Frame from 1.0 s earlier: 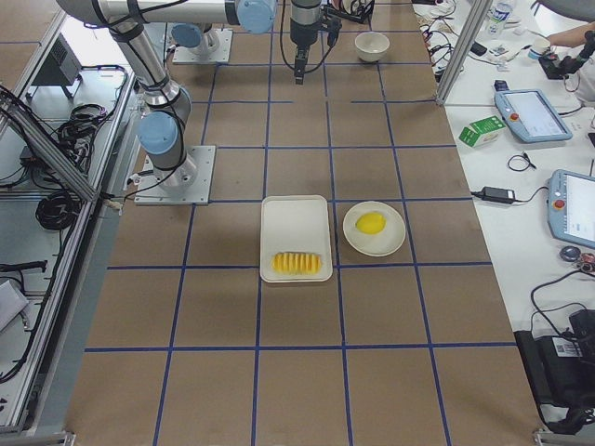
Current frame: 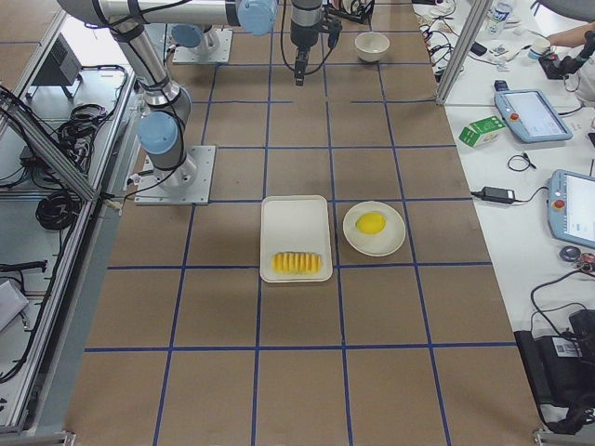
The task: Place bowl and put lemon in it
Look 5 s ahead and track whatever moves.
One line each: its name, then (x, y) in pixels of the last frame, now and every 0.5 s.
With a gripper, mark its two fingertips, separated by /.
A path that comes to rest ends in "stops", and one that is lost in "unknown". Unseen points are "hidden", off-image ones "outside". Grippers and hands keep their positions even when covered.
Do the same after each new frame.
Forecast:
yellow lemon: (370, 223) (370, 223) (370, 223) (370, 223) (370, 223) (370, 223) (370, 223) (368, 222) (366, 221) (362, 203) (355, 168)
robot's left gripper: outside outside outside outside outside (340, 1)/(340, 13) (353, 15)/(356, 26) (363, 24)/(366, 35) (365, 33)/(368, 42) (367, 38)/(368, 41) (368, 38)/(368, 38)
robot's right gripper: (304, 66)/(300, 85) (303, 83)/(298, 102) (315, 114)/(311, 135) (333, 146)/(331, 169) (348, 177)/(347, 201) (359, 194)/(358, 218) (367, 207)/(367, 230) (370, 212)/(369, 235) (370, 217)/(370, 235) (362, 198)/(359, 215) (356, 164)/(353, 181)

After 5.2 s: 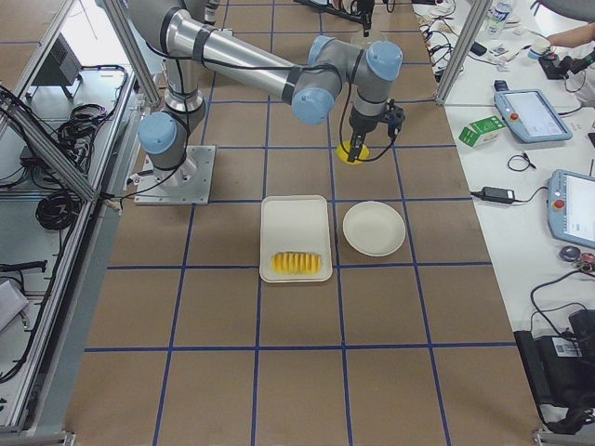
yellow lemon: (352, 152) (352, 125) (350, 108) (348, 99) (347, 91) (345, 83) (340, 79) (336, 80) (332, 82) (329, 86) (330, 93)
cream bowl: (369, 43) hidden hidden hidden hidden (329, 93) stops
robot's left gripper: (367, 37)/(367, 37) (362, 33)/(362, 33) (347, 51)/(347, 51) (330, 80)/(330, 80) (326, 83)/(326, 84) (327, 57)/(332, 67) (320, 8)/(321, 21) outside stops
robot's right gripper: (355, 146)/(351, 162) (353, 110)/(351, 125) (351, 99)/(349, 113) (351, 97)/(349, 111) (350, 89)/(346, 102) (348, 79)/(344, 91) (343, 74)/(339, 85) (338, 74)/(335, 85) (332, 77)/(330, 87) (330, 79)/(328, 89) (333, 75)/(331, 89)

